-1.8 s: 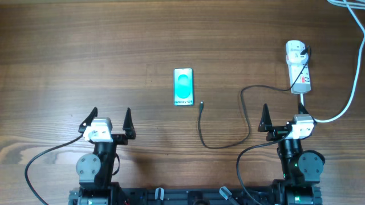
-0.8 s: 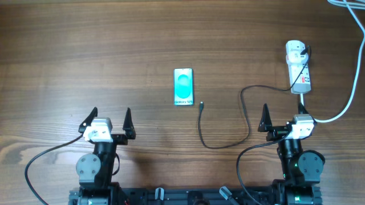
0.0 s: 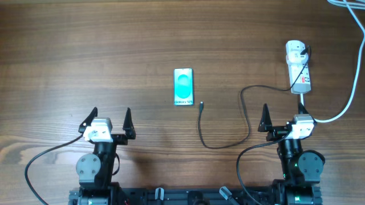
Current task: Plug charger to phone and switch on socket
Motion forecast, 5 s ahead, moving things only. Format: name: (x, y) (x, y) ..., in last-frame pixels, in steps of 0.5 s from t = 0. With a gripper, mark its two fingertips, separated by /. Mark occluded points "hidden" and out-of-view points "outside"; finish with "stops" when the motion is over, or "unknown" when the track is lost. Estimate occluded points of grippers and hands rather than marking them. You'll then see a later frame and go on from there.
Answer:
robot's left gripper: (97, 109)/(128, 109) (97, 109)/(128, 109) (97, 109)/(128, 109) (97, 109)/(128, 109) (97, 109)/(128, 109) (97, 109)/(128, 109) (97, 109)/(128, 109) (108, 101)/(141, 119) (100, 92)/(132, 96) (121, 85)/(150, 82) (137, 87)/(168, 84)

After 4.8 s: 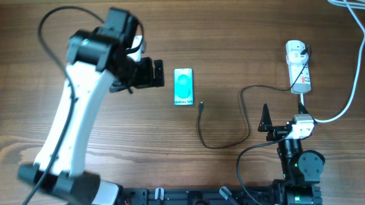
robot's left gripper: (131, 86)/(163, 82) (141, 85)/(171, 81) (145, 89)/(174, 83) (147, 89)/(175, 83) (153, 93)/(179, 87) (156, 97)/(183, 92) (160, 86)/(188, 82) (164, 84)/(191, 79) (170, 85)/(196, 82) (171, 87)/(197, 86) (172, 88)/(197, 88)

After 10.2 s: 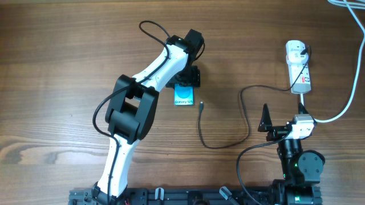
smartphone with turquoise screen: (184, 87) (189, 82) (195, 77) (200, 73) (198, 65) (195, 57) (192, 48) (192, 48) (192, 48) (190, 47) (183, 44)
robot's left gripper: (175, 87)/(194, 87) (177, 86)/(196, 86) (178, 84)/(197, 83) (193, 75)/(211, 68) (199, 64)/(206, 48) (200, 61)/(203, 42) (192, 56)/(194, 36) (191, 56)/(193, 36) (191, 57)/(193, 36) (190, 56)/(191, 35) (184, 53)/(185, 32)

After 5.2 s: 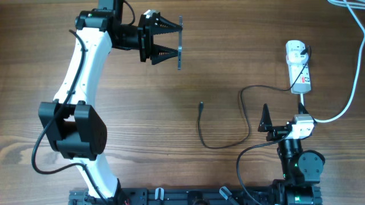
robot's right gripper: (266, 105)/(298, 103) (265, 105)/(297, 103) (258, 106)/(278, 104) (257, 112)/(279, 115) (254, 110)/(278, 117) (246, 112)/(278, 117) (209, 98)/(245, 93) (162, 67)/(198, 60) (166, 52)/(194, 50) (171, 49)/(188, 47) (174, 48)/(184, 47)

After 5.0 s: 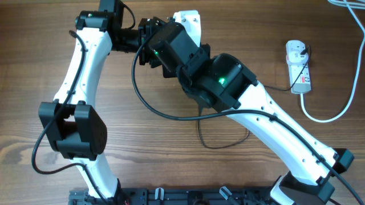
robot's left gripper: (179, 56)/(180, 32) (179, 56)/(179, 31) (179, 60)/(180, 26) (179, 57)/(180, 28) (180, 56)/(180, 31) (179, 57)/(181, 34) (180, 55)/(182, 37) (181, 53)/(183, 39) (181, 50)/(182, 42) (182, 47)/(182, 46) (182, 38)/(182, 38)
robot's right gripper: (174, 48)/(184, 47) (180, 46)/(181, 46) (195, 42)/(196, 43) (190, 46)/(191, 47) (195, 46)/(195, 47) (190, 47)/(190, 48) (189, 47)/(189, 48) (188, 47)/(188, 48) (186, 48)/(186, 49) (189, 39)/(193, 62) (229, 48)/(262, 69)

